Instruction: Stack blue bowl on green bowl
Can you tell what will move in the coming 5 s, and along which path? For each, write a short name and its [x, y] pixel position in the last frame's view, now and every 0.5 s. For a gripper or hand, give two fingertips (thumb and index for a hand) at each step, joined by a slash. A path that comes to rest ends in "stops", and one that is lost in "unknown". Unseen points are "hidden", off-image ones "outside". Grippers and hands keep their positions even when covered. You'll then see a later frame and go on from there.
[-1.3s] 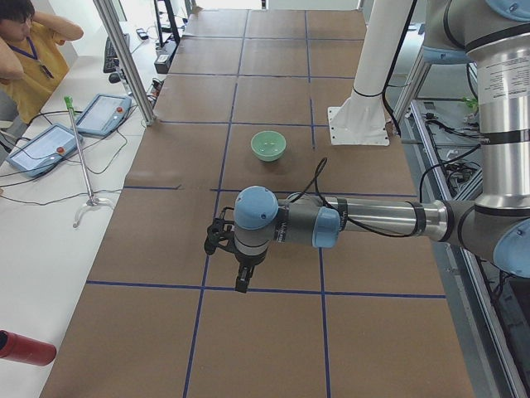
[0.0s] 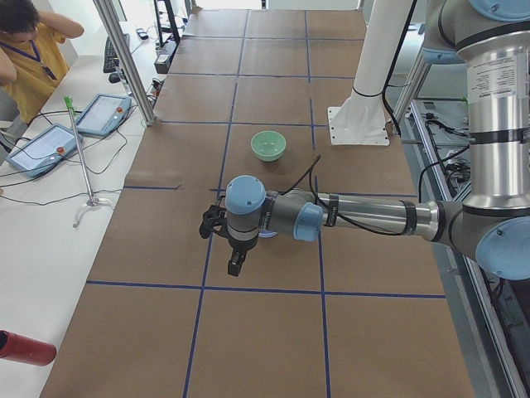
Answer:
blue bowl: [264, 222] [264, 222] [264, 222] [264, 211] [263, 195] [262, 180] [261, 146] [264, 140] stops
robot gripper: [233, 276]/[237, 271] [247, 264]/[250, 257] [261, 251]/[263, 242] [264, 234]/[266, 227] [263, 215]/[267, 212] [263, 197]/[268, 197] [266, 160]/[272, 158] [271, 151]/[277, 148] [274, 153]/[280, 149] [274, 155]/[281, 150] [271, 161]/[278, 156]
human hand on the right: outside outside outside outside outside [29, 17]/[25, 12] [25, 12]/[21, 6] [47, 43]/[41, 46] [64, 68]/[58, 77] stops

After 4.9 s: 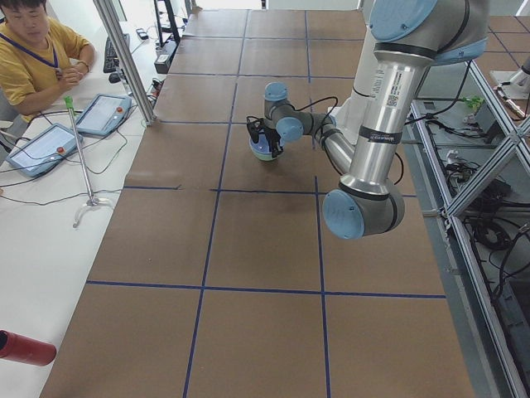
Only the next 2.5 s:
robot gripper: [274, 157]/[282, 152] [255, 181]/[260, 179] [242, 226]/[246, 224] [243, 299]/[247, 293] [252, 305]/[255, 300] [253, 307]/[257, 302]
human hand on the left: [75, 69]/[82, 75] [69, 89]/[77, 89] [65, 104]/[73, 98] [63, 106]/[70, 97] stops
human hand on the right: [67, 70]/[60, 76] [64, 72]/[57, 77] [62, 73]/[55, 78] [61, 74]/[55, 81] [52, 80]/[47, 87] [49, 84]/[45, 90]

